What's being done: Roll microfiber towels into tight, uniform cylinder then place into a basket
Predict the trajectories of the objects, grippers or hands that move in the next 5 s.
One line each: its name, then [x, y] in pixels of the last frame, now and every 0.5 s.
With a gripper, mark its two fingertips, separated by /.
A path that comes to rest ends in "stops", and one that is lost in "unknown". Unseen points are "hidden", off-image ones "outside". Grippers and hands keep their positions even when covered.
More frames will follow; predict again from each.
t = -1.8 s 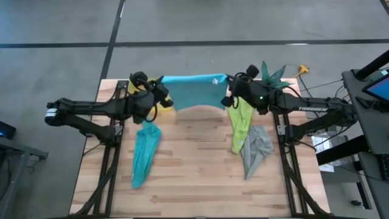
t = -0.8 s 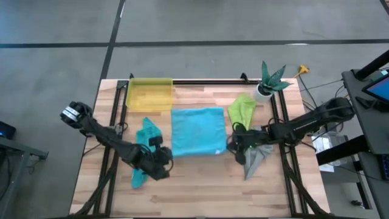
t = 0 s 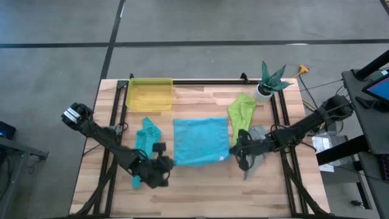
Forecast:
light blue microfiber towel: [201, 141] [203, 138] [203, 136] [203, 135] [202, 134] [203, 132] [203, 131] [204, 129] stops
robot's left gripper: [177, 161]/[177, 161] [175, 141]/[175, 141] [178, 131]/[178, 131] [176, 130]/[176, 130] [175, 129]/[175, 129] [173, 125]/[173, 125] [174, 121]/[174, 121] [175, 117]/[175, 117] [177, 116]/[177, 116] [175, 112]/[177, 115] [176, 113]/[178, 117]
robot's right gripper: [226, 151]/[226, 151] [229, 136]/[229, 136] [228, 131]/[228, 131] [227, 127]/[227, 127] [226, 121]/[226, 121] [222, 120]/[222, 120] [221, 116]/[221, 116] [223, 115]/[223, 115] [225, 115]/[226, 114] [225, 114]/[228, 111] [225, 113]/[228, 110]

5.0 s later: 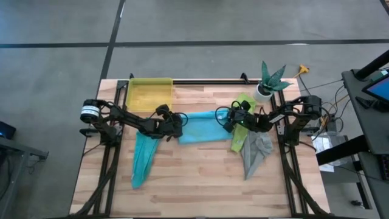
robot's left gripper: [176, 113]/[178, 117] [181, 120]/[183, 124] [189, 129]/[191, 133] [195, 134]/[196, 138] [195, 134]/[196, 139] [195, 134]/[196, 139] [195, 134]/[196, 139] [195, 134]/[196, 139] [195, 134]/[196, 139] [192, 133]/[193, 137] [192, 132]/[193, 137]
robot's right gripper: [225, 113]/[228, 110] [224, 113]/[227, 110] [224, 112]/[230, 106] [224, 111]/[230, 105] [227, 105]/[234, 100] [228, 104]/[235, 99] [232, 101]/[239, 96] [230, 107]/[236, 101] [232, 123]/[236, 118] [228, 132]/[231, 127] [226, 134]/[230, 128]

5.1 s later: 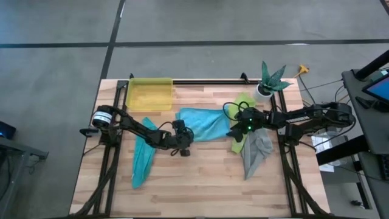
robot's left gripper: [192, 132]/[193, 137] [192, 132]/[193, 137] [192, 132]/[193, 137] [191, 133]/[192, 137] [191, 133]/[192, 137] [189, 132]/[190, 136] [181, 129]/[182, 133] stops
robot's right gripper: [226, 135]/[230, 130] [227, 138]/[229, 134] [224, 136]/[226, 132] [227, 139]/[229, 135] [228, 145]/[228, 143] [231, 155]/[230, 153] [230, 142]/[230, 140] [223, 143]/[222, 140] [217, 143]/[216, 141] [218, 141]/[218, 140] [217, 151]/[217, 150]

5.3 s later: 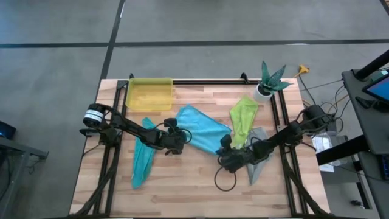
robot's left gripper: [182, 130]/[183, 134] [181, 130]/[182, 134] [182, 130]/[183, 134] [182, 131]/[183, 136] [173, 127]/[174, 131] [176, 132]/[177, 137] [175, 128]/[177, 132] [171, 126]/[173, 129] [171, 130]/[173, 132] [174, 130]/[176, 132] [175, 132]/[176, 132]
robot's right gripper: [216, 152]/[216, 152] [216, 157]/[216, 156] [219, 158]/[219, 157] [219, 156]/[219, 152] [219, 139]/[220, 137] [214, 156]/[214, 152] [214, 156]/[214, 151] [220, 156]/[219, 151] stops

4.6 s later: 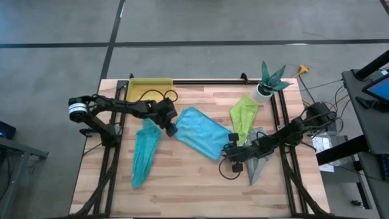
light blue microfiber towel: [202, 133] [202, 133] [198, 134] [196, 136] [196, 138] [195, 141] [193, 145] [192, 147] stops
robot's left gripper: [174, 130]/[176, 132] [175, 132]/[176, 133] [173, 132]/[173, 132] [171, 141]/[171, 141] [173, 146]/[173, 146] [174, 151]/[174, 151] [173, 165]/[173, 165] [172, 166]/[172, 166] stops
robot's right gripper: [222, 155]/[221, 152] [222, 155]/[222, 152] [222, 155]/[222, 152] [222, 153]/[222, 151] [222, 155]/[222, 153] [222, 158]/[224, 156] [224, 157]/[226, 155] [223, 157]/[224, 155] [223, 156]/[224, 154] [222, 155]/[224, 154] [216, 162]/[220, 157]

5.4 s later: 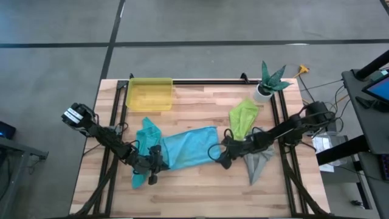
light blue microfiber towel: [190, 148] [191, 149] [192, 149] [194, 150] [195, 153] [198, 154] [201, 155] stops
robot's left gripper: [170, 168]/[170, 168] [169, 167]/[169, 167] [169, 167]/[169, 167] [169, 167]/[169, 167] [167, 171]/[167, 171] [166, 172]/[166, 172] [169, 156]/[169, 156] [178, 154]/[177, 154] [180, 154]/[179, 156] [179, 153]/[177, 156] [173, 150]/[171, 152]
robot's right gripper: [215, 161]/[220, 156] [216, 159]/[219, 156] [217, 158]/[218, 158] [225, 160]/[225, 160] [226, 163]/[226, 163] [228, 164]/[228, 164] [234, 161]/[235, 157] [222, 165]/[223, 159] [200, 184]/[200, 179] [195, 177]/[195, 177] [195, 174]/[195, 174]

